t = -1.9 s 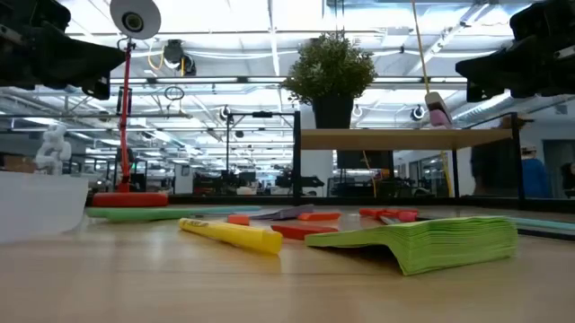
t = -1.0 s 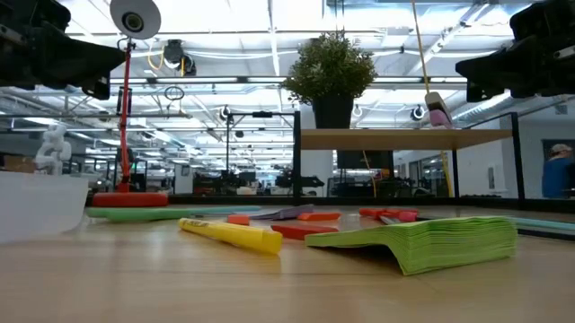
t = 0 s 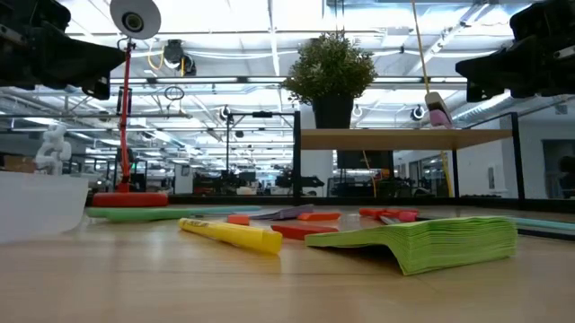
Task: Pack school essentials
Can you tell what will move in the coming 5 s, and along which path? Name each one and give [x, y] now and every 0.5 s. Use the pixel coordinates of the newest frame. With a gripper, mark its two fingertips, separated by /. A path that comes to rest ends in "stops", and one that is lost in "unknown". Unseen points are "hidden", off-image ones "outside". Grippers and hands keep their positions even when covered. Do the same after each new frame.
robot's left gripper: [123, 56]/[119, 54] [123, 56]/[119, 53] [123, 56]/[119, 54] [123, 56]/[119, 53] [132, 45]/[129, 41] outside outside outside outside [215, 32]/[215, 31] [231, 119]/[233, 117]
robot's right gripper: [461, 78]/[461, 78] [461, 78]/[461, 78] [461, 78]/[461, 78] [461, 78]/[461, 78] [459, 75]/[459, 75] [459, 71]/[459, 71] [459, 74]/[459, 74] [453, 38]/[453, 38] outside [405, 28]/[405, 28] [412, 55]/[412, 55]

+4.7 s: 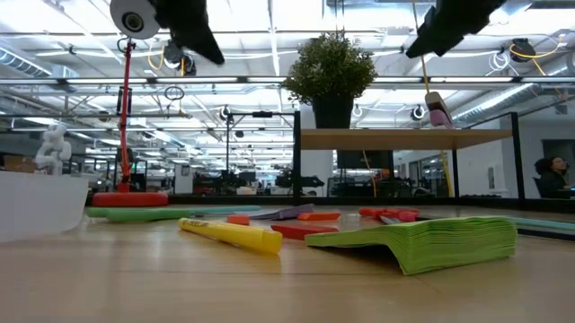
small orange eraser: [238, 220] [238, 220] [238, 220] [238, 220] [238, 220] [238, 220] [238, 220] [238, 220] [237, 217] [234, 212] [232, 210]
robot's left gripper: [225, 70]/[225, 68] [227, 154]/[231, 154] [221, 193]/[229, 197] [223, 210]/[233, 216] [227, 215]/[229, 216] [208, 195]/[210, 196] [189, 135]/[189, 135] [205, 176]/[211, 174] [210, 206]/[223, 207] [211, 224]/[223, 227] [216, 226]/[219, 227]
robot's right gripper: [409, 50]/[409, 50] [414, 60]/[414, 60] [416, 64]/[416, 64] [415, 64]/[415, 64] [415, 63]/[415, 63] [404, 52]/[404, 52] [390, 29]/[390, 29] [397, 54]/[397, 54] [396, 51]/[396, 51] [402, 46]/[402, 46] [407, 42]/[407, 42]

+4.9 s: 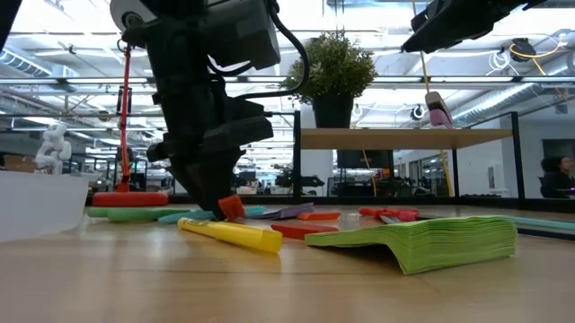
light blue pen: [211, 214] [204, 195] [126, 111] [36, 111] [0, 142] hidden hidden hidden hidden hidden hidden
small orange eraser: [232, 208] [231, 218] [231, 220] [231, 220] [231, 220] [231, 220] [231, 220] [231, 220] [231, 220] hidden hidden
robot's left gripper: [215, 226]/[220, 227] [210, 202]/[214, 202] [127, 122]/[131, 118] outside outside outside [35, 127]/[53, 116] [121, 45]/[123, 37] [120, 51]/[119, 48] [110, 47]/[110, 43] [118, 39]/[117, 33]
robot's right gripper: [407, 42]/[407, 42] [407, 43]/[407, 43] [403, 36]/[403, 36] outside outside outside outside [330, 34]/[327, 44] [239, 84]/[253, 106] [218, 202]/[240, 199] [233, 245]/[250, 236]

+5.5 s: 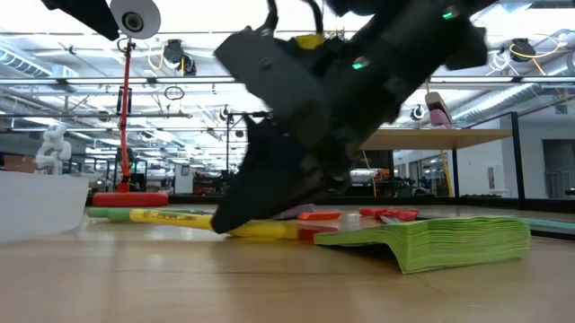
yellow highlighter: [216, 223] [218, 140] [220, 57] [210, 17] [194, 7] [183, 0] [144, 0] [41, 112] hidden hidden hidden
red eraser: [308, 231] [316, 230] [323, 229] stops
white plastic bin: [27, 206] [27, 206] [27, 206] [27, 206] [27, 206] [27, 206] [27, 206] [27, 206] [27, 206] [34, 207] [39, 207]
robot's left gripper: [118, 39]/[117, 33] [121, 36]/[120, 29] outside outside [194, 48]/[207, 13] [181, 14]/[182, 9] outside outside outside outside outside
robot's right gripper: [240, 243]/[244, 242] [242, 182]/[244, 182] [258, 54]/[256, 54] [247, 42]/[244, 39] [228, 12]/[225, 7] [228, 12]/outside outside outside outside outside outside

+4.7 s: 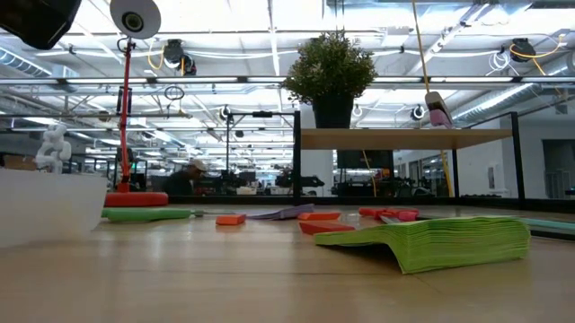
white plastic bin: [39, 207] [39, 207] [40, 207] [44, 207] [48, 208] stops
robot's left gripper: outside outside outside outside [7, 219]/[7, 218] [98, 39]/[98, 33] [120, 8]/[119, 2] [140, 22]/[139, 17] [153, 31]/[153, 27] stops
robot's right gripper: outside outside outside outside outside outside/[373, 3] [508, 116]/[489, 118] [536, 189]/[527, 185] [528, 203]/[538, 201] [530, 223]/[538, 220] [535, 224]/[535, 224]

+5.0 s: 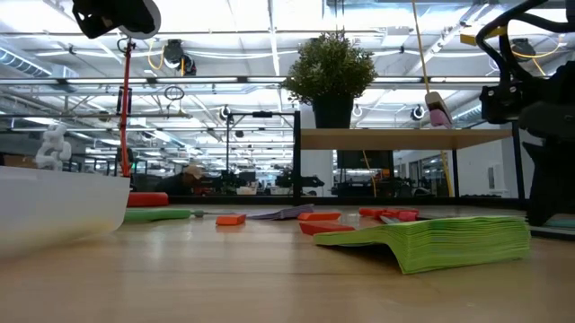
teal pencil: [528, 223] [519, 214] [493, 195] [467, 177] [466, 177] [466, 176] [406, 108] [346, 41] [263, 23] [144, 79] [25, 135]
robot's left gripper: [154, 30]/[153, 25] [165, 23]/[164, 19] outside [304, 52]/[310, 31] [364, 130]/[376, 128] [387, 150]/[394, 151] [390, 151]/[392, 151] [289, 42]/[290, 40] outside outside outside
robot's right gripper: [535, 224]/[535, 224] [520, 209]/[520, 209] [456, 171]/[455, 171] [436, 161]/[435, 161] [436, 161]/[435, 161] [435, 159]/[434, 159] [432, 155]/[430, 155] [436, 45]/[427, 57] [422, 68]/[415, 73] [408, 68]/[403, 71] [408, 68]/[403, 72]

